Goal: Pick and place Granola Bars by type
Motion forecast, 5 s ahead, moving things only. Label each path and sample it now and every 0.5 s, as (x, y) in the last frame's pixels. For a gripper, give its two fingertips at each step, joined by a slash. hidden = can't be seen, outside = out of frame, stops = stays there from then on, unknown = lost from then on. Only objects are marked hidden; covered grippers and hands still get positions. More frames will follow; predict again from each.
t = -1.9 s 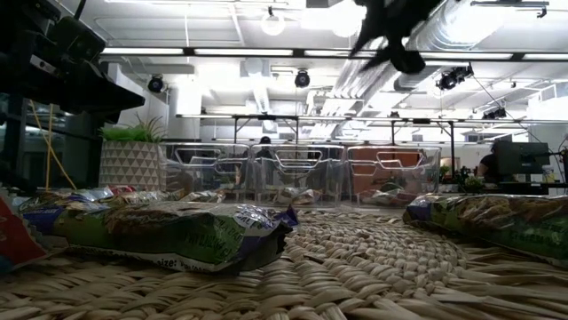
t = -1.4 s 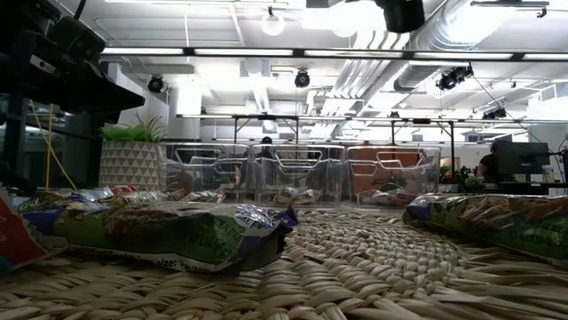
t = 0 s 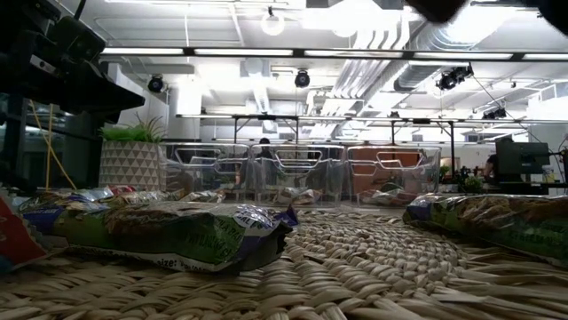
green and purple granola bar: (497, 224) (497, 224) (496, 224) (493, 225) (490, 226) (490, 226) (489, 226) (488, 226) (465, 196) (448, 123) hidden
brown and white granola bar: (199, 199) (199, 199) (198, 199) (195, 199) (193, 198) (193, 198) (193, 198) (193, 198) (187, 198) stops
green and purple granola bar: (160, 235) (160, 235) (158, 234) (154, 234) (151, 234) (151, 234) (151, 234) (149, 234) (144, 232) stops
robot's right gripper: outside (488, 133)/(531, 152) (416, 141)/(457, 163) (426, 202)/(476, 220) (406, 225)/(458, 241) (408, 249)/(462, 260) (425, 254)/(459, 260) (436, 257)/(456, 261) (418, 210)/(433, 214) (379, 164)/(388, 170) (231, 2)/(237, 14)

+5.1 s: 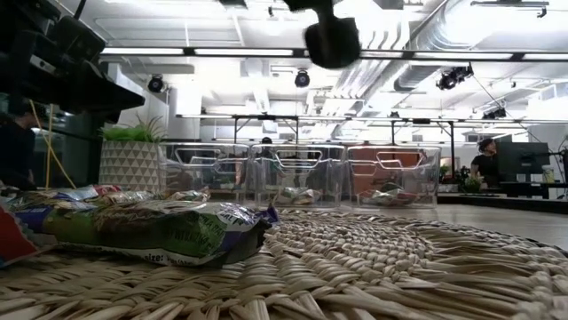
green and purple granola bar: hidden hidden hidden hidden (209, 114) (218, 141) (226, 161) (228, 170) (226, 188) (225, 195) (225, 195)
robot's right gripper: outside outside outside (217, 34)/(219, 38) (207, 106)/(209, 109) (218, 137)/(221, 140) (228, 153)/(231, 156) (230, 157)/(234, 160) (223, 152)/(233, 160) (223, 94)/(234, 109) outside

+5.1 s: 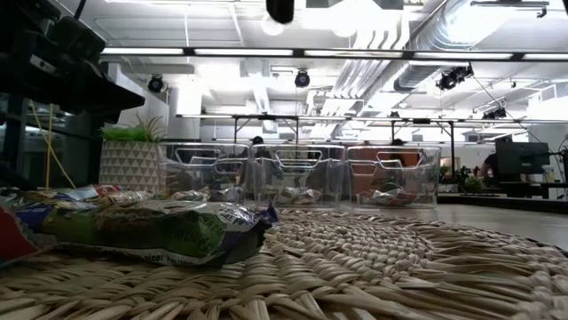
brown and white granola bar: (187, 198) (187, 198) (187, 198) (187, 198) (187, 198) (187, 198) (187, 198) (185, 198) (195, 199) (194, 196) (189, 172)
green and purple granola bar: (144, 232) (144, 232) (144, 232) (144, 232) (144, 232) (144, 232) (144, 232) (138, 232) (132, 235) stops
robot's right gripper: outside outside (217, 14)/(241, 42) (178, 112)/(212, 136) (174, 140)/(208, 160) (169, 155)/(215, 177) (165, 191)/(213, 207) (168, 210)/(213, 223) (187, 221)/(215, 228) (192, 220)/(208, 225) (181, 168)/(195, 176)

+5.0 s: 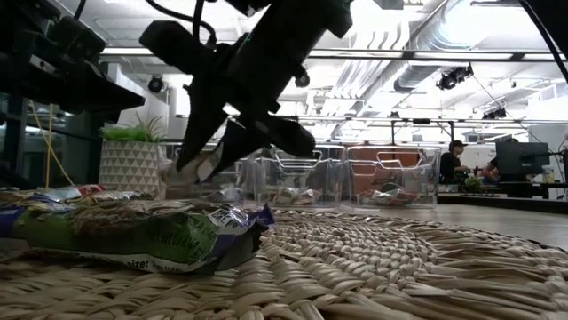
brown and white granola bar: (189, 172) (195, 68) hidden hidden (280, 9) (302, 48) (304, 92) (300, 149) (297, 168) (292, 182) (296, 189)
robot's right gripper: (181, 168)/(195, 176) (184, 69)/(196, 82) outside outside (268, 6)/(274, 12) (295, 49)/(301, 52) (300, 92)/(306, 94) (296, 146)/(302, 147) (293, 166)/(299, 167) (290, 166)/(300, 169) (283, 151)/(297, 155)

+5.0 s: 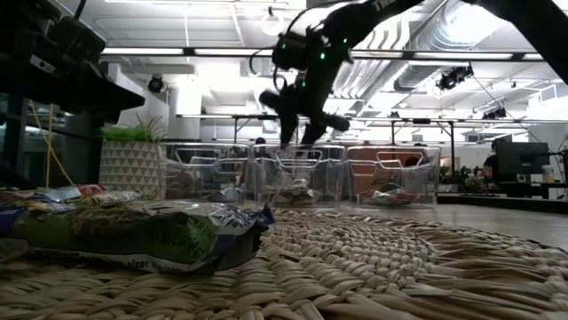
robot's right gripper: (283, 151)/(297, 155) (265, 60)/(275, 73) outside outside outside (223, 28)/(259, 102) (143, 78)/(197, 127) (132, 110)/(183, 151) (117, 110)/(187, 151) (57, 250)/(157, 224) (68, 297)/(159, 248)

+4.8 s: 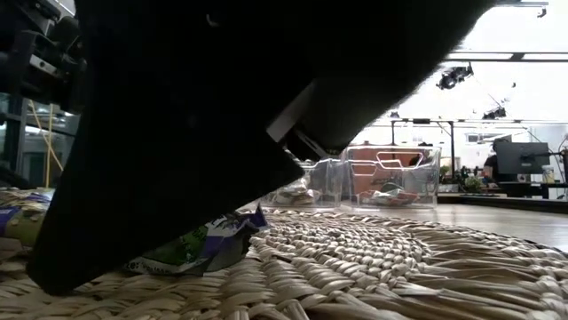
green and purple granola bar: (124, 236) (126, 234) (128, 232) (131, 220) (131, 178) (127, 168) (121, 89) hidden hidden hidden hidden
robot's right gripper: (58, 306)/(160, 251) (75, 292)/(155, 258) (108, 306)/(161, 279) (121, 259)/(162, 247) (103, 190)/(150, 194) (101, 178)/(148, 185) (92, 109)/(139, 129) outside outside outside outside

